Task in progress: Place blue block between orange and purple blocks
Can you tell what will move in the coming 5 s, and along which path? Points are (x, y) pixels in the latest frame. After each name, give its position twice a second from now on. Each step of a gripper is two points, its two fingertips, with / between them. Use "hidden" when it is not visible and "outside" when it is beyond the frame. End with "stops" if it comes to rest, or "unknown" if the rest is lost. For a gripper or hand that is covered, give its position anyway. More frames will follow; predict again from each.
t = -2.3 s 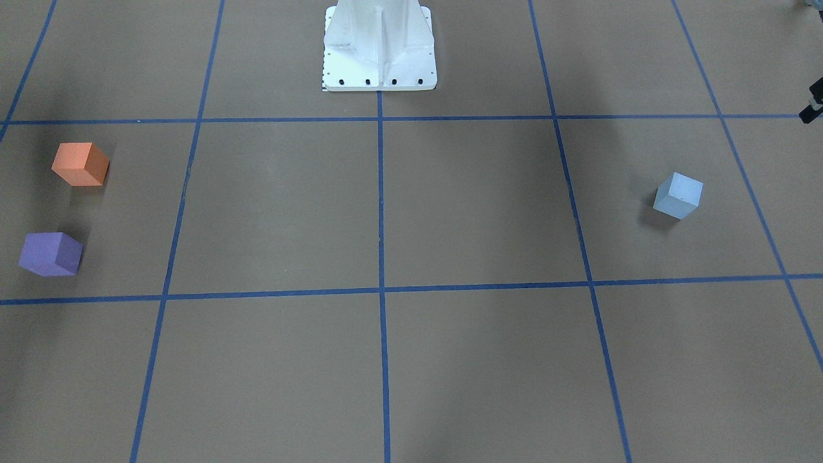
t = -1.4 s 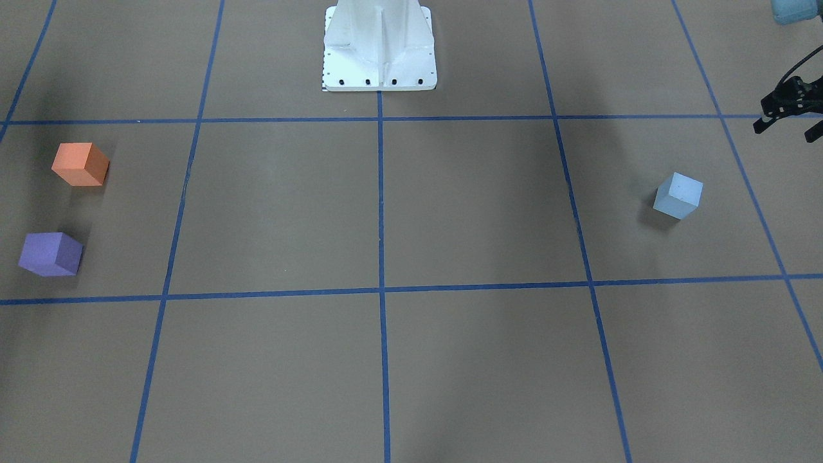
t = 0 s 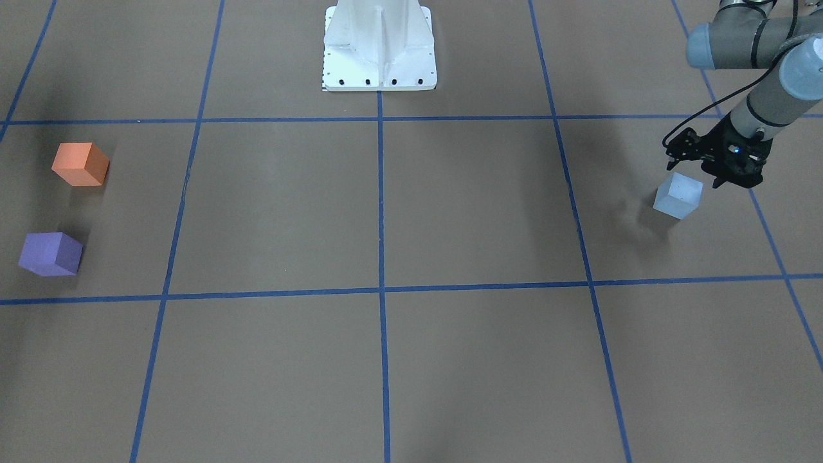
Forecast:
light blue block: (678, 195) (677, 197) (675, 198) (673, 200) (673, 201) (673, 202) (670, 201) (645, 197) (551, 195) (420, 191) (350, 190)
robot's left gripper: (713, 185)/(671, 168) (698, 193)/(657, 177) (694, 197)/(653, 179) (703, 202)/(661, 183) (704, 208)/(661, 190) (703, 210)/(660, 193) (691, 207)/(661, 195) (663, 199)/(637, 192) (580, 200)/(554, 194) (435, 187)/(407, 185) (328, 190)/(298, 191)

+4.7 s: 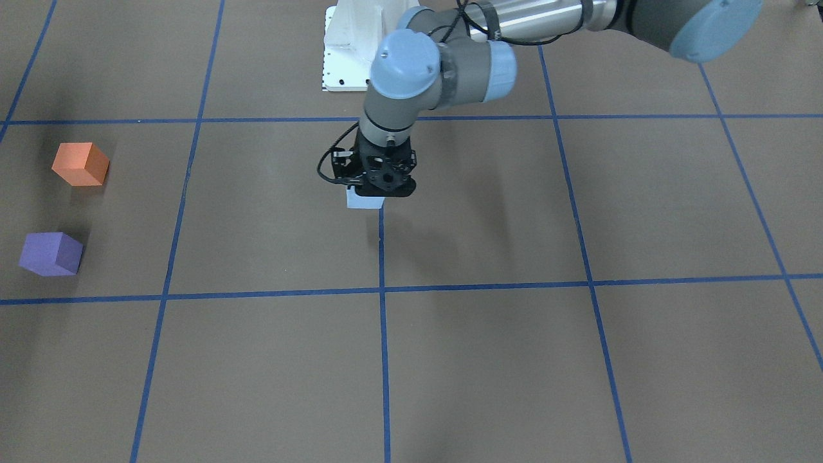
light blue block: (365, 189) (341, 191) (316, 193) (291, 195) (290, 194) stops
robot's left gripper: (383, 187)/(354, 187) (311, 192)/(282, 194) (303, 192)/(274, 193) (305, 187)/(258, 189) (366, 171)/(314, 173) (507, 168)/(456, 165) (570, 167)/(519, 164) stops
robot's right gripper: outside outside outside outside (61, 178)/(12, 190) (184, 187)/(139, 195) (286, 176)/(243, 184) (308, 173)/(266, 183) (307, 178)/(264, 190) (311, 188)/(270, 201) (307, 194)/(269, 207)

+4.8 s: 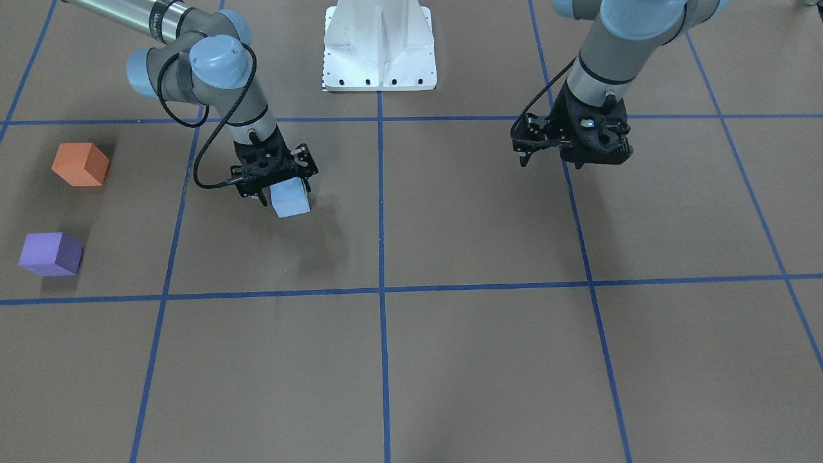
light blue block: (291, 195) (272, 199) (194, 196) (72, 177) (52, 186) (53, 194) (56, 202) (60, 210) (67, 211) stops
robot's left gripper: (574, 167)/(524, 164) (575, 167)/(525, 164) (616, 174)/(565, 170) (712, 182)/(658, 174) (769, 187)/(714, 178) (774, 185)/(719, 176) stops
robot's right gripper: (308, 192)/(268, 206) (299, 201)/(270, 211) (213, 198)/(182, 206) (93, 180)/(60, 185) (69, 187)/(36, 190) (73, 203)/(40, 204) (75, 212)/(42, 212) (77, 218)/(45, 217) (85, 217)/(55, 217) (93, 214)/(46, 214) (72, 203)/(26, 205)

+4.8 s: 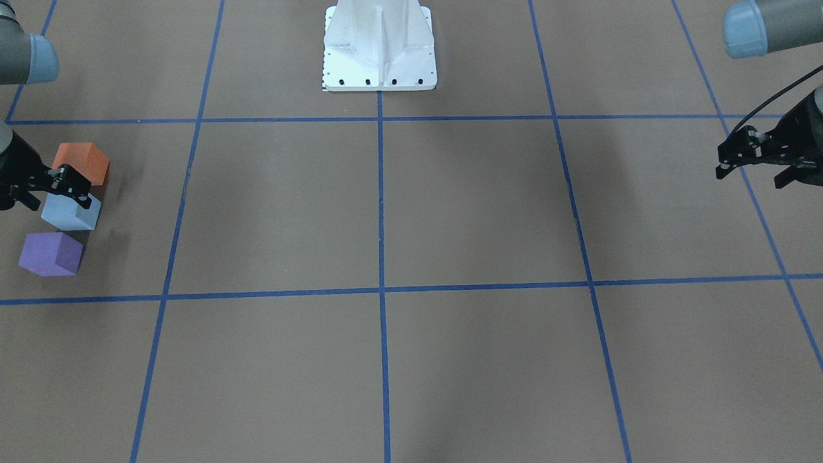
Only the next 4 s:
robot's left gripper: (775, 185)/(720, 176) (796, 188)/(740, 179) outside/(811, 184) outside stops
robot's right gripper: (88, 207)/(41, 208) (12, 198)/outside outside outside outside outside outside stops

